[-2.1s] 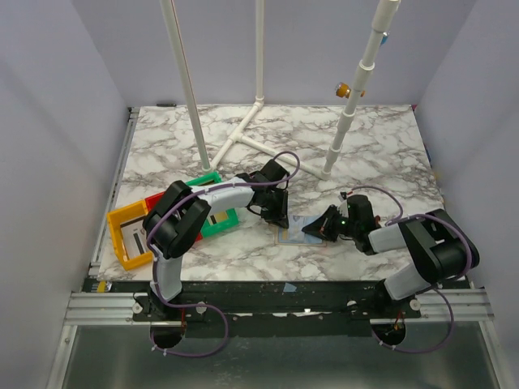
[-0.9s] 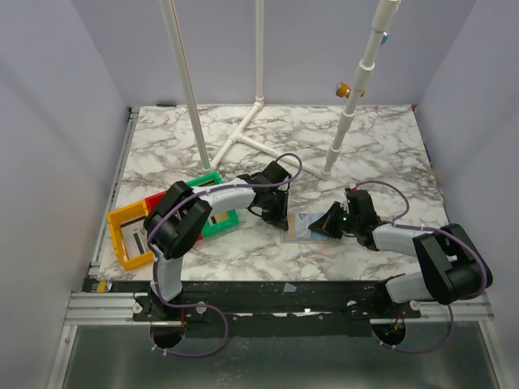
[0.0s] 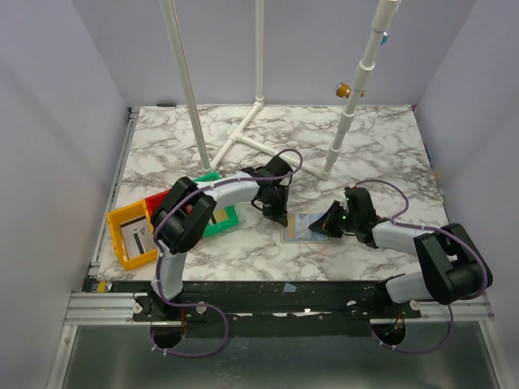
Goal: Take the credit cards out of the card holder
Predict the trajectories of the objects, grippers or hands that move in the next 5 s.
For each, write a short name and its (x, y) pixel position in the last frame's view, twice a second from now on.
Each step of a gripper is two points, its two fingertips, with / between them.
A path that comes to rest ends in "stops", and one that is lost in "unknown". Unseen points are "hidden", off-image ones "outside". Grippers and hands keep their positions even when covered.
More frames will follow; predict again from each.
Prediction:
silver credit card: (308, 227) (308, 227) (308, 227) (308, 227) (308, 227) (312, 227) (314, 227) (315, 227) (319, 222) (317, 215) (314, 208)
robot's left gripper: (285, 223)/(285, 223) (284, 223)/(284, 223) (284, 223)/(284, 223) (284, 223)/(284, 223) (284, 223)/(284, 223) (284, 223)/(284, 223) (283, 223)/(283, 223) (280, 221)/(280, 221) (276, 220)/(277, 220) (271, 217)/(276, 217) (270, 203)/(290, 199)
robot's right gripper: (312, 227)/(312, 227) (310, 226)/(311, 227) (311, 226)/(312, 227) (310, 226)/(311, 227) (310, 227)/(310, 227) (316, 228)/(316, 228) (321, 228)/(321, 228) (327, 229)/(327, 229) (328, 222)/(328, 222) (327, 212)/(327, 212) (322, 207)/(322, 207)

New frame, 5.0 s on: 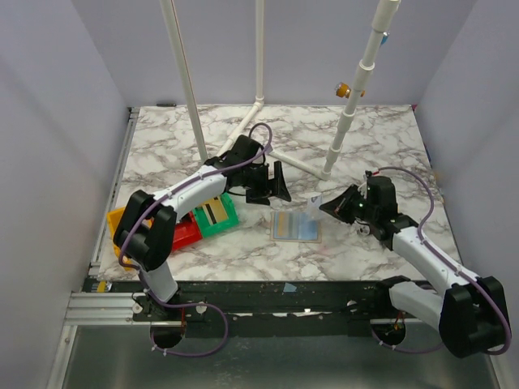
silver credit card: (314, 207) (305, 201) (297, 196) (296, 194) (295, 194) (280, 199) (235, 207) hidden (143, 235) stops
robot's left gripper: (270, 203)/(290, 199) (276, 208)/(292, 200) (284, 203)/(296, 194) (292, 196)/(294, 194) (294, 195)/(294, 194) (279, 200)/(279, 200) (236, 208)/(236, 207) (183, 216)/(183, 216) (143, 222)/(143, 222) (130, 223)/(130, 222) (132, 229)/(132, 229)
robot's right gripper: (321, 207)/(321, 207) (313, 200)/(313, 200) (305, 196)/(305, 196) (304, 194)/(304, 194) (303, 189)/(307, 205) (306, 190)/(315, 205) (308, 193)/(320, 207) (308, 193)/(322, 205) (308, 192)/(323, 202) (307, 197)/(323, 207) (308, 200)/(324, 209)

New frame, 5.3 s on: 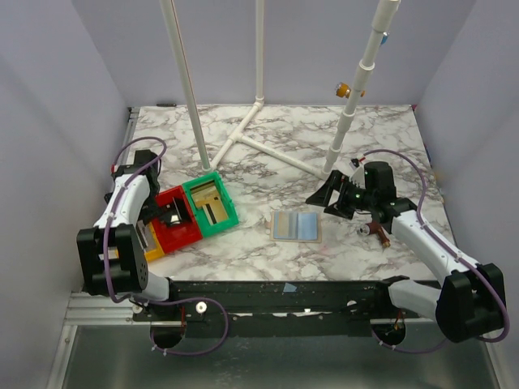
robot's left gripper: (120, 231)/(143, 224) (117, 221)/(145, 208) (156, 195)/(186, 185) (217, 188)/(245, 184) (242, 195)/(267, 192) (241, 198)/(266, 195) (241, 198)/(266, 196) (241, 198)/(266, 196) (241, 200)/(266, 198) (243, 202)/(268, 200) (261, 208)/(278, 205)
robot's right gripper: (308, 201)/(324, 210) (307, 202)/(324, 211) (309, 198)/(327, 208) (311, 197)/(330, 208) (293, 205)/(315, 215) (289, 212)/(301, 216) (294, 219)/(295, 219) (292, 222)/(292, 222) (288, 224)/(288, 224) (294, 224)/(294, 224) (297, 225)/(297, 225)

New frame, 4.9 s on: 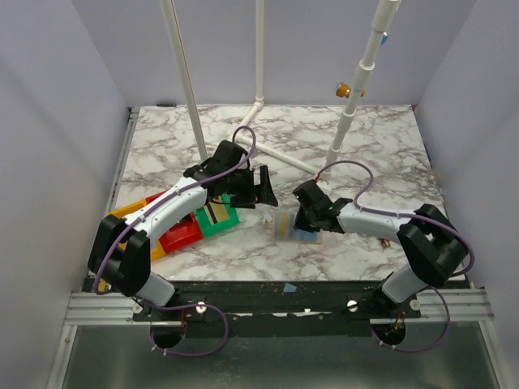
robot's left gripper: (256, 206)/(277, 204) (278, 215)/(279, 215) (284, 226)/(284, 226) (287, 229)/(287, 229) (295, 224)/(295, 224) (306, 230)/(306, 230) (311, 232)/(312, 232) (304, 217)/(304, 217) (279, 223)/(279, 223) stops
robot's right gripper: (296, 225)/(296, 225) (296, 226)/(296, 226) (296, 226)/(296, 226) (298, 227)/(298, 227) (303, 222)/(303, 222) (317, 215)/(317, 215) (319, 220)/(319, 220) (313, 222)/(313, 222) (301, 225)/(301, 225) (301, 228)/(301, 228) (297, 222)/(297, 222)

